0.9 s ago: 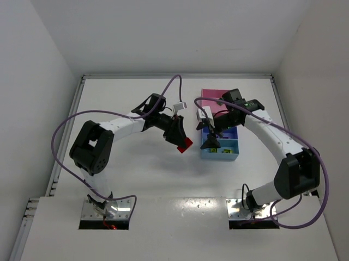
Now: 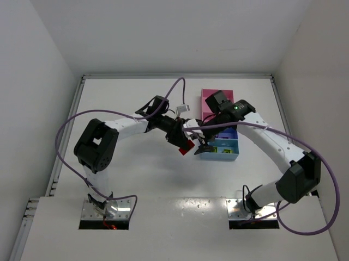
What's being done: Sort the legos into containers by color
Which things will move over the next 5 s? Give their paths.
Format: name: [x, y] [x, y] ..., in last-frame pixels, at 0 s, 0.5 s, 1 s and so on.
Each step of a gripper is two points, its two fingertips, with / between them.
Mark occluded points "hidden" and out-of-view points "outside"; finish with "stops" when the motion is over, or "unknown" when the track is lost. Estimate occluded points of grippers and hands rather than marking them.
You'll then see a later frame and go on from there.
red lego brick: [187, 147] [187, 148] [187, 150] [188, 151] [186, 139] [178, 119] [176, 114] [174, 115] [172, 117] [180, 104] [199, 101]
green lego brick: hidden hidden hidden hidden [183, 138] [176, 126] [174, 120] [172, 120] [171, 122] [172, 129] [171, 132]
robot's left gripper: [191, 147]/[189, 149] [191, 148]/[190, 150] [191, 148]/[190, 150] [191, 150]/[187, 153] [159, 131]/[162, 139] [155, 123]/[159, 130] [169, 118]/[168, 125] [172, 121]/[170, 127] [173, 121]/[172, 125] [175, 126]/[175, 129] [172, 134]/[172, 137]
robot's right gripper: [194, 153]/[186, 137] [193, 152]/[187, 140] [191, 150]/[187, 143] [193, 153]/[189, 147] [192, 144]/[192, 138] [180, 120]/[181, 119] [179, 114]/[179, 114] [178, 114]/[178, 114] [174, 119]/[174, 119] [179, 111]/[179, 111] [202, 98]/[204, 97]

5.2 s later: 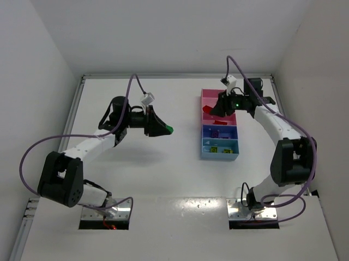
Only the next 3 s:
red lego brick: [209, 110] [220, 119] stops
green lego brick: [169, 129] [170, 129] [170, 128] [186, 107] [205, 99] [208, 111] [208, 111]
robot's left gripper: [170, 129]/[171, 132] [170, 128]/[171, 131] [170, 127]/[172, 130] [182, 103]/[185, 106] [204, 97]/[208, 100] [205, 96]/[215, 102] [172, 88]/[186, 96]
robot's right gripper: [211, 112]/[215, 110] [222, 121]/[226, 118] [222, 124]/[230, 117] [229, 101]/[242, 94] [239, 108]/[253, 106] [240, 108]/[253, 108] [228, 109]/[239, 108]

